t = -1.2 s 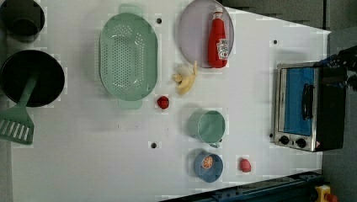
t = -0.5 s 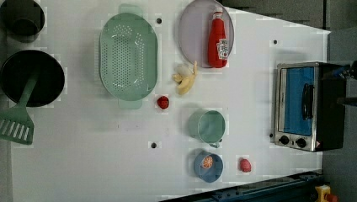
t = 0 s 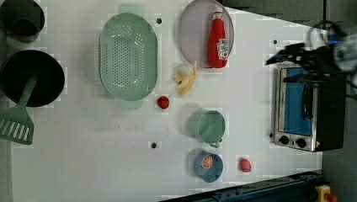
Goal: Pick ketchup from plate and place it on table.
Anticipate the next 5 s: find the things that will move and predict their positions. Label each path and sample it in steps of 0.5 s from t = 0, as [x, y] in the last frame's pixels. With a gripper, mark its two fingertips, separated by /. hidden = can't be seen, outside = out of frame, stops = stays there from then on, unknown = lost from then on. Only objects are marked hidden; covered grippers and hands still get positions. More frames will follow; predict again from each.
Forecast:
red ketchup bottle: [218, 40] [218, 40] [218, 40] [218, 40] [219, 35] [222, 35] [246, 37] [300, 35] [287, 62] [257, 96] [245, 102]
robot gripper: [266, 64]/[283, 80] [237, 59]/[255, 67] [218, 50]/[236, 54] [207, 46]/[226, 48] [206, 42]/[219, 43] [209, 42]/[219, 44] [232, 44]/[244, 45] [282, 43]/[295, 45] [271, 68]/[283, 70] [245, 99]/[256, 100] [239, 96]/[253, 101]

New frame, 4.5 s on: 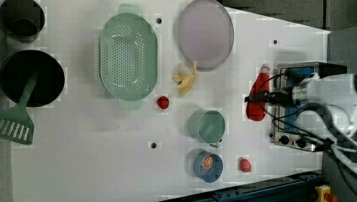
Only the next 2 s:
red ketchup bottle: [258, 96] [245, 101] [235, 105] stops
robot gripper: [245, 99]/[256, 100] [239, 96]/[253, 101] [244, 86]/[260, 95] [283, 56]/[300, 73] [312, 42]/[327, 65]

